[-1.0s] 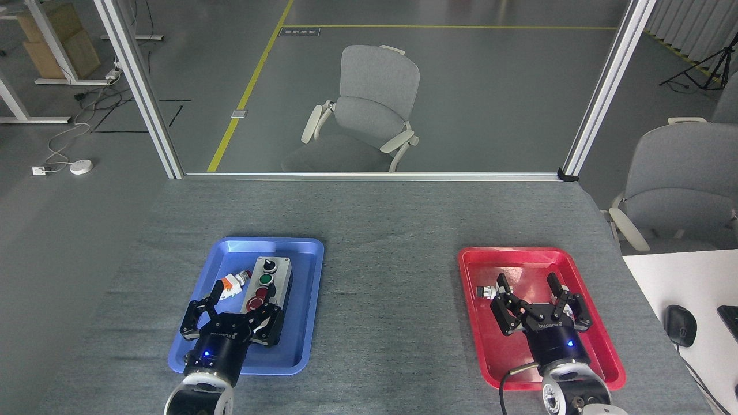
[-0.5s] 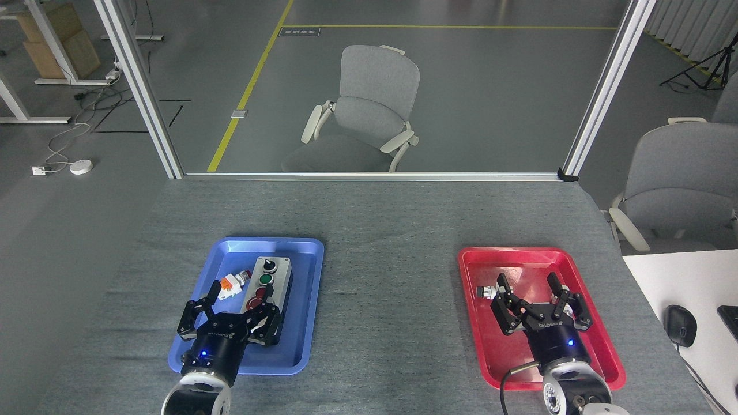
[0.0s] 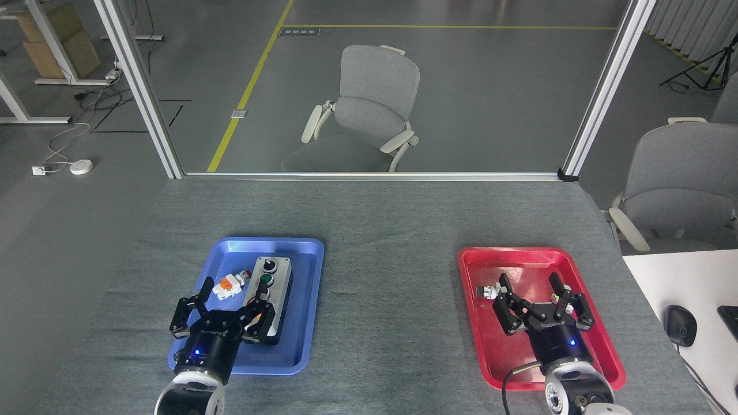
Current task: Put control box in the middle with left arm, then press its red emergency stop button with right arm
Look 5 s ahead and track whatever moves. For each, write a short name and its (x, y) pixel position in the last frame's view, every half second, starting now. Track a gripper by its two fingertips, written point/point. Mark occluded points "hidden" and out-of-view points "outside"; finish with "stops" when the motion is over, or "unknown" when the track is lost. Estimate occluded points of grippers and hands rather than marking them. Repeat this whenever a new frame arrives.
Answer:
grey control box with buttons: (265, 299) (265, 299) (265, 299) (265, 299) (265, 299) (265, 299) (266, 298) (278, 286) (338, 279) (375, 301) (390, 312)
robot's left gripper: (211, 278)/(259, 280) (210, 281)/(259, 283) (206, 287)/(254, 289) (219, 296)/(266, 299) (236, 309)/(280, 313) (240, 313)/(282, 317) (249, 313)/(275, 314) (271, 296)/(277, 297) (331, 293)/(334, 294) (373, 319)/(373, 319) (369, 326)/(407, 333)

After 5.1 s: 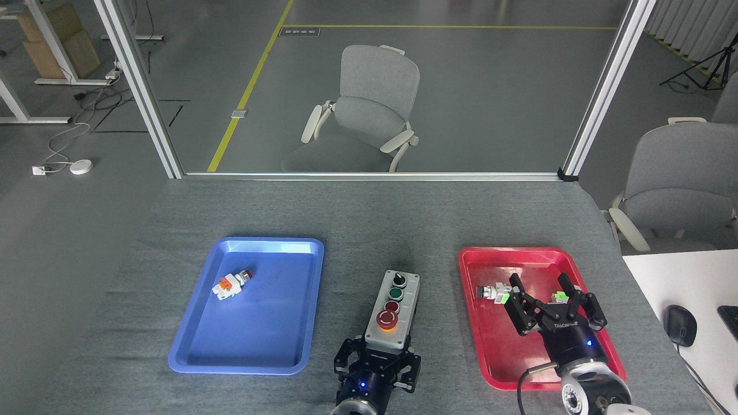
robot's left gripper: (365, 328)/(408, 336) (363, 338)/(408, 343) (284, 337)/(334, 340) (206, 328)/(258, 327) (183, 323)/(234, 323) (175, 319)/(225, 319) (175, 316)/(226, 317) (176, 314)/(226, 315) stops
robot's right gripper: (558, 272)/(513, 275) (558, 273)/(514, 276) (504, 264)/(500, 265) (420, 281)/(420, 281) (390, 310)/(390, 310) (385, 326)/(385, 326) (399, 316)/(374, 341) (469, 254)/(440, 263) (566, 274)/(521, 277) (571, 305)/(523, 305) unknown

